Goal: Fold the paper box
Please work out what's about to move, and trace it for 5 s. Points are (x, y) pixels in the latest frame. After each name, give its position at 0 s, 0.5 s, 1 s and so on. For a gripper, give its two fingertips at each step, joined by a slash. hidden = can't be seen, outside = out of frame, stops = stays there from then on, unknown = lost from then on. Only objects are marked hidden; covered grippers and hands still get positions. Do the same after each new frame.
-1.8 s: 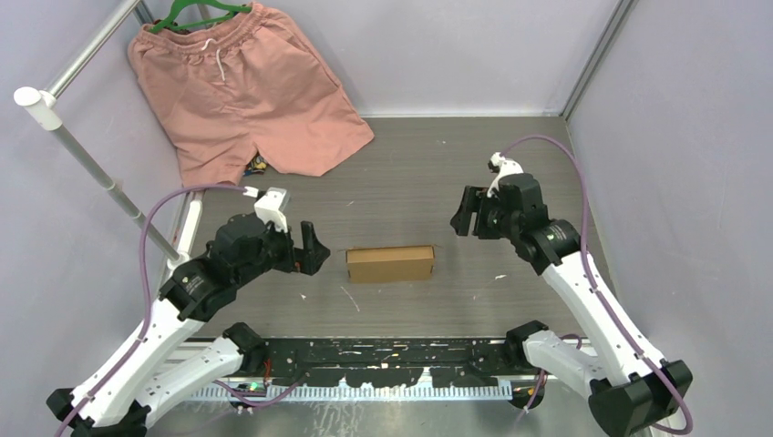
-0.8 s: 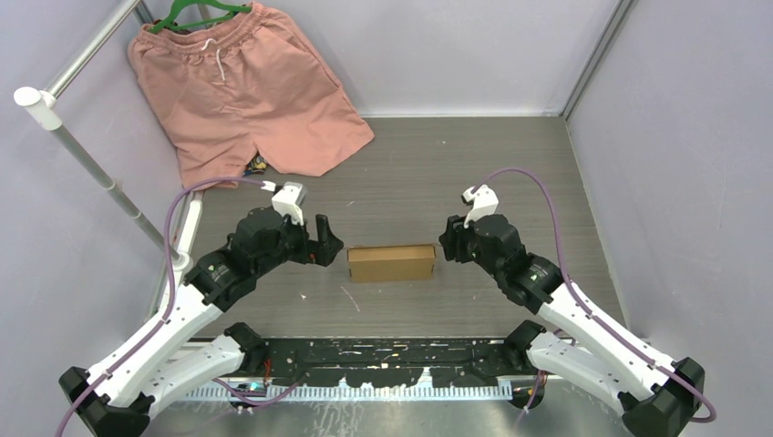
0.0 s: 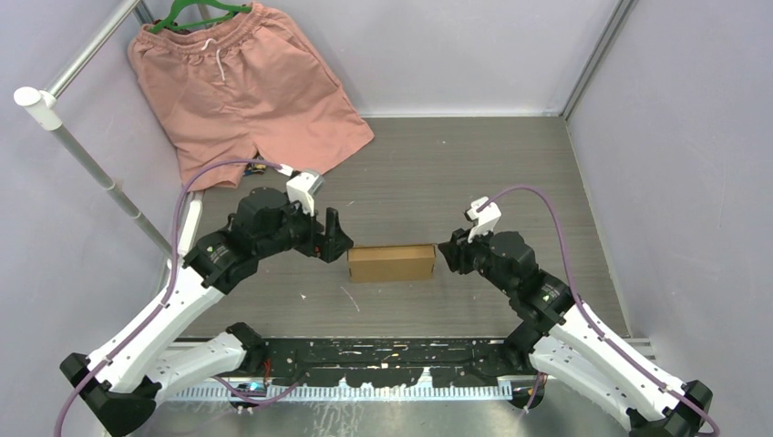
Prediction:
robot's right gripper: (439, 244)/(450, 239) (435, 248)/(445, 243) (437, 248)/(445, 243) (436, 247)/(444, 243) (436, 243)/(444, 239) (436, 241)/(443, 237) (436, 239)/(444, 235) (433, 231)/(441, 226) (429, 225)/(438, 220) (431, 229)/(442, 224) (443, 239)/(456, 234)

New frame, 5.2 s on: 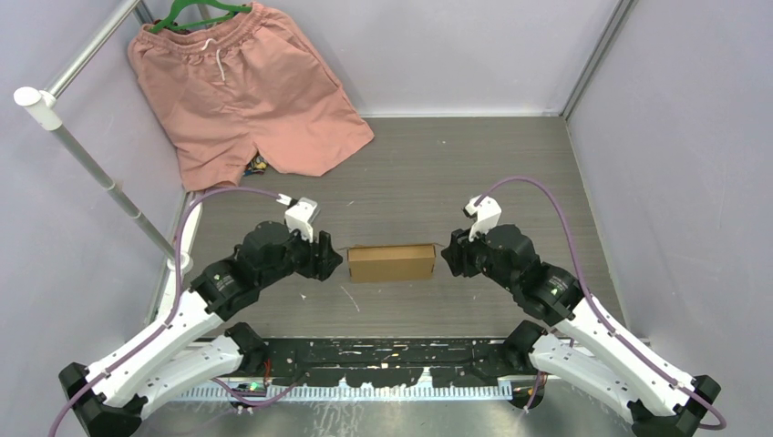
robot's left gripper: (322, 247)/(342, 256) (325, 240)/(345, 251) (328, 238)/(347, 250) (330, 238)/(351, 253) (331, 238)/(352, 253) (332, 237)/(352, 251) (333, 235)/(353, 250) (333, 236)/(354, 251) (335, 237)/(348, 246) (337, 239)/(346, 245) (340, 241)/(346, 245)
robot's right gripper: (442, 251)/(456, 245) (438, 246)/(451, 240) (437, 243)/(449, 237) (435, 247)/(445, 241) (435, 246)/(443, 241) stops

